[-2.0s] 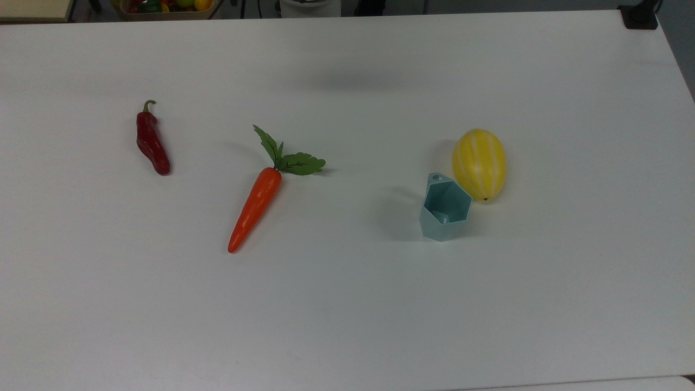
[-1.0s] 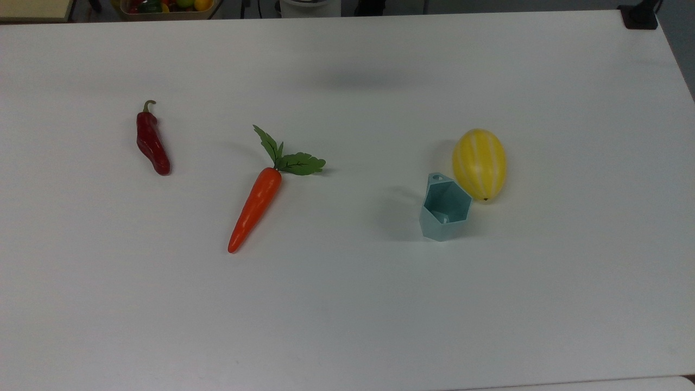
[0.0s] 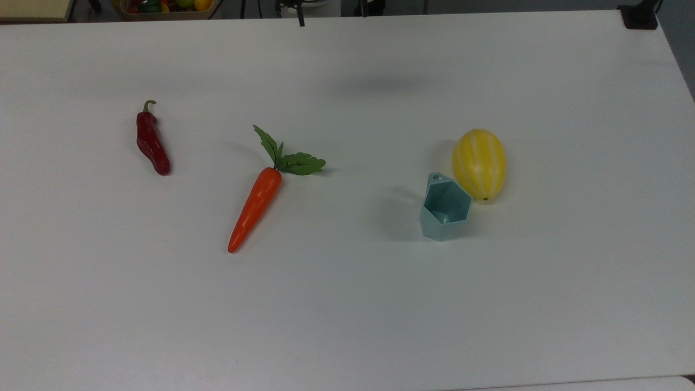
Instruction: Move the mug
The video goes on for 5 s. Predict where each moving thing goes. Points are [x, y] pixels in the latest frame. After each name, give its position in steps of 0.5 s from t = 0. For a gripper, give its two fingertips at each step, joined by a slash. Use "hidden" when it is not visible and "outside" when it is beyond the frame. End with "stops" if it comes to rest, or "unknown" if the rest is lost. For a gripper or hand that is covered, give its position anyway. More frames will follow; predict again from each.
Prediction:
teal hexagonal mug: [445, 207] [445, 207] [445, 207] [445, 207] [445, 207] [445, 207] [445, 207] [445, 208] [447, 210] [448, 210] [431, 170]
gripper: [305, 22]/[362, 14] [334, 52]/[389, 42] [361, 112]/[415, 103] [391, 147]/[438, 138] [414, 168]/[453, 159] [425, 180]/[460, 171] [422, 189]/[454, 180] [426, 192]/[445, 187] [427, 193]/[439, 189] [430, 192]/[442, 189] [413, 152]/[426, 150]

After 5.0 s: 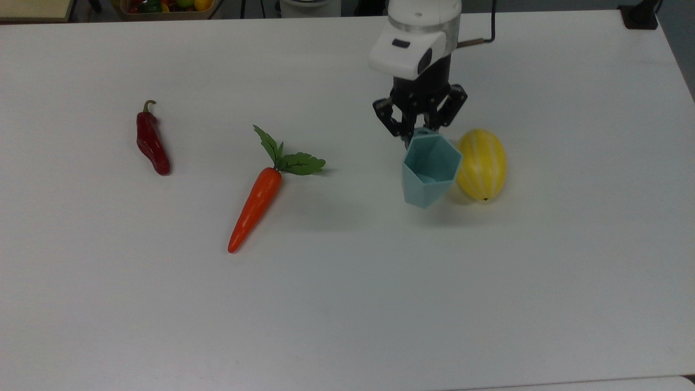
teal hexagonal mug: [430, 168] [399, 105] [329, 68] [308, 72] [301, 95] [295, 115] [292, 121] stops
gripper: [412, 150]/[426, 148] [379, 82]/[393, 79] [311, 41]/[324, 37] [293, 50]/[306, 47] [291, 77]/[302, 75] [287, 101]/[298, 99] [287, 106]/[303, 104] [277, 103]/[316, 100] [274, 66]/[322, 60] outside/[333, 0] outside

